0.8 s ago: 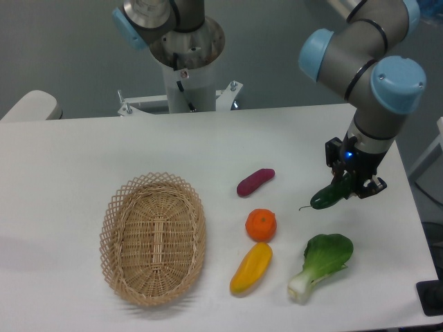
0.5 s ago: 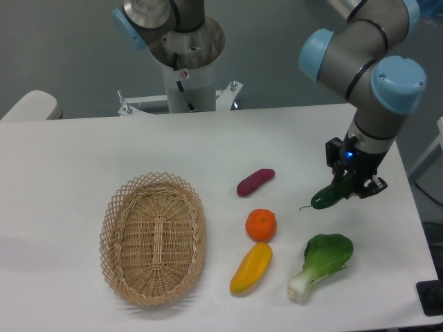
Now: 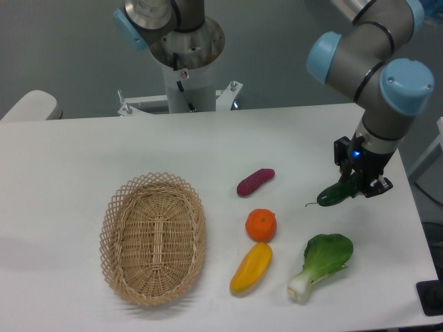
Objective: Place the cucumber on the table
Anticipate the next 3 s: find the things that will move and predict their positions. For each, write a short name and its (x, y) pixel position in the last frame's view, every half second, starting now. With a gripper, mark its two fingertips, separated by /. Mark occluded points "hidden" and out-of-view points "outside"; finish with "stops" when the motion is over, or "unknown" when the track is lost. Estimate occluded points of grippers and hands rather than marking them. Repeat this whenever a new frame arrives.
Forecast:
green cucumber: (341, 190) (341, 199) (332, 204) (329, 205) stops
gripper: (352, 191)/(345, 184) (355, 199)/(349, 192) (340, 207)/(335, 200) (340, 209)/(330, 195) (360, 218)/(337, 189) (369, 228)/(336, 201) (345, 246)/(309, 220)

